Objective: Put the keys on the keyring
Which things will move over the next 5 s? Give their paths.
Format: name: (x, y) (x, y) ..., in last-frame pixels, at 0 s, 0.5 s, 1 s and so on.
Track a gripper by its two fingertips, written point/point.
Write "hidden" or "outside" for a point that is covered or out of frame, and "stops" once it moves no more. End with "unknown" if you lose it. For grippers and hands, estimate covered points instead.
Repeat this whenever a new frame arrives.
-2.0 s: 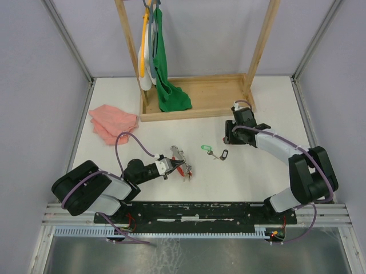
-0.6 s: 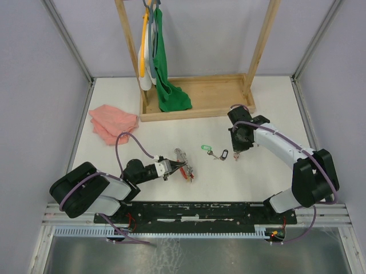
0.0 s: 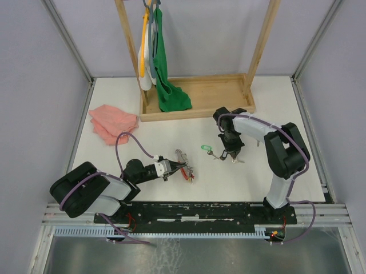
key with red tag: (236, 159) (230, 153) hidden hidden hidden hidden hidden (206, 160) hidden hidden hidden
robot's right gripper: (234, 157)/(234, 157) (226, 150)/(230, 149) (227, 152)/(233, 151) (227, 148)/(231, 148) (228, 150)/(230, 149) (229, 149)/(229, 149) (222, 143)/(222, 143) (211, 148)/(211, 148) (202, 162)/(202, 162) (196, 163)/(196, 163) (195, 165)/(195, 165)

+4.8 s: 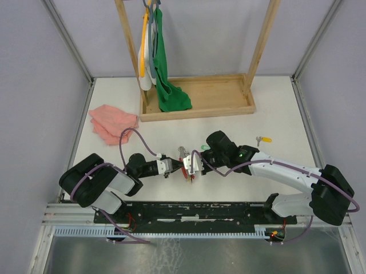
key with red tag: hidden hidden hidden hidden hidden hidden hidden hidden hidden (192, 167) (203, 169)

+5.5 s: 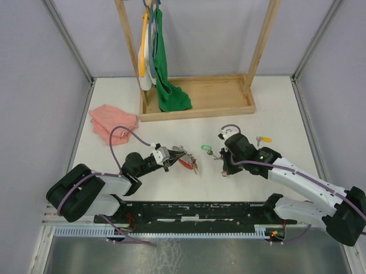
key with red tag: (225, 173) (228, 174) (227, 172) (228, 170) (228, 170) (228, 170) (228, 170) (221, 166) (214, 161) (207, 156) (200, 161)
robot's left gripper: (185, 152)/(185, 152) (184, 153)/(184, 153) (184, 153)/(184, 153) (184, 154)/(184, 154) (184, 155)/(184, 155) (184, 155)/(184, 155) (184, 155)/(184, 155) (184, 154)/(184, 154) (184, 155)/(184, 155) (185, 160)/(185, 160) (186, 162)/(186, 162)
robot's right gripper: (224, 168)/(224, 168) (229, 166)/(229, 166) (227, 164)/(230, 163) (227, 162)/(233, 162) (227, 164)/(233, 164) (225, 164)/(228, 164) (226, 164)/(227, 164) (227, 165)/(227, 165) (218, 155)/(218, 155) (208, 152)/(208, 152) (198, 158)/(198, 158)

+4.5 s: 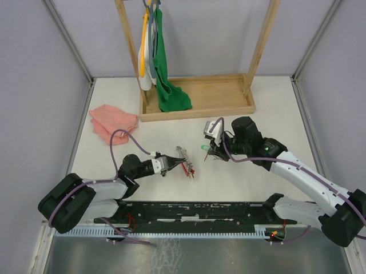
key with red tag: (206, 156) (200, 161) (193, 166) (191, 167) (190, 168) (190, 168) (190, 168) (190, 168) (191, 168) (191, 168) (193, 165)
robot's left gripper: (185, 160)/(185, 160) (186, 162)/(186, 162) (185, 164)/(185, 164) (186, 165)/(186, 165) (186, 166)/(186, 166) (186, 166)/(186, 166) (186, 167)/(186, 167) (187, 168)/(187, 168) (188, 167)/(188, 167) (186, 164)/(186, 164) (185, 162)/(185, 162)
robot's right gripper: (208, 151)/(208, 151) (199, 158)/(199, 158) (192, 164)/(192, 164) (191, 165)/(191, 165) (190, 165)/(190, 165) (189, 165)/(189, 165) (189, 166)/(189, 166) (188, 168)/(188, 168) (189, 167)/(189, 167) (189, 167)/(189, 167) (190, 164)/(190, 164)

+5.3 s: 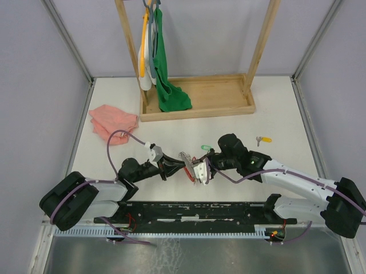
key with red tag: (194, 162) (196, 163) (196, 164) (196, 169) (197, 174) (196, 176) (195, 176) (195, 176) (198, 175) (197, 178) hidden
robot's left gripper: (185, 162)/(185, 164) (188, 163)/(189, 166) (191, 165)/(192, 169) (194, 167)/(194, 167) (191, 166)/(191, 166) (190, 165)/(190, 165) (190, 165)/(190, 165) (190, 166)/(190, 166) (188, 167)/(188, 168) (189, 163)/(190, 168) (189, 160)/(191, 165)
robot's right gripper: (192, 163)/(192, 163) (194, 165)/(194, 165) (194, 166)/(194, 166) (196, 165)/(196, 165) (200, 170)/(200, 170) (199, 168)/(199, 163) (195, 170)/(196, 161) (193, 169)/(194, 164) (194, 164)/(194, 164) stops

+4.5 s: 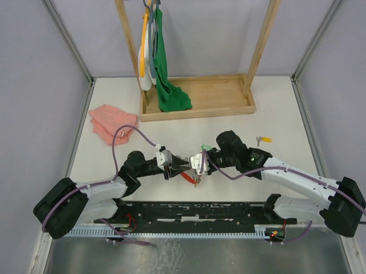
key with red tag: (197, 178) hidden hidden (201, 171) (200, 172) (200, 171) (191, 176) (188, 178) (194, 180) (193, 181) (192, 183)
robot's left gripper: (189, 163)/(190, 168) (189, 160)/(191, 165) (188, 159)/(191, 162) (186, 160)/(189, 163) (189, 161)/(193, 164) (190, 159)/(191, 160) (188, 161)/(188, 161) (188, 165)/(188, 165) (189, 167)/(191, 170) (189, 167)/(193, 173) (190, 160)/(192, 167)

